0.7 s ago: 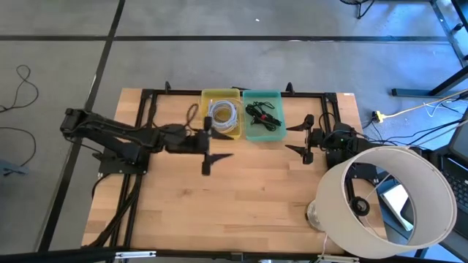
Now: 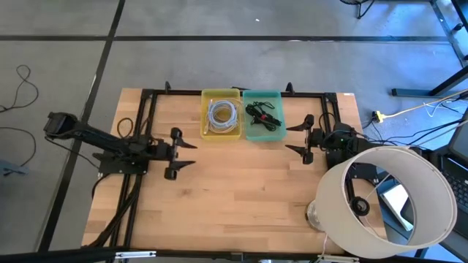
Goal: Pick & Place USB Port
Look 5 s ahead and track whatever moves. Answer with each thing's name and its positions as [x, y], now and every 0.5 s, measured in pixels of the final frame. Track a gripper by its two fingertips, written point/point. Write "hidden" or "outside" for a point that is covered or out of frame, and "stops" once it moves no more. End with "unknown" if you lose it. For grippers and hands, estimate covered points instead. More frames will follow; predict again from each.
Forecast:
robot's left gripper: [198, 149]/[197, 162] [189, 144]/[188, 156] stops
robot's right gripper: [285, 145]/[286, 129] [285, 145]/[286, 129] [285, 145]/[286, 129] [285, 145]/[286, 129] [285, 145]/[286, 129] [287, 145]/[288, 129] [298, 150]/[297, 132] [302, 164]/[296, 148] [299, 169]/[294, 152] [296, 166]/[292, 150] [295, 165]/[292, 149]

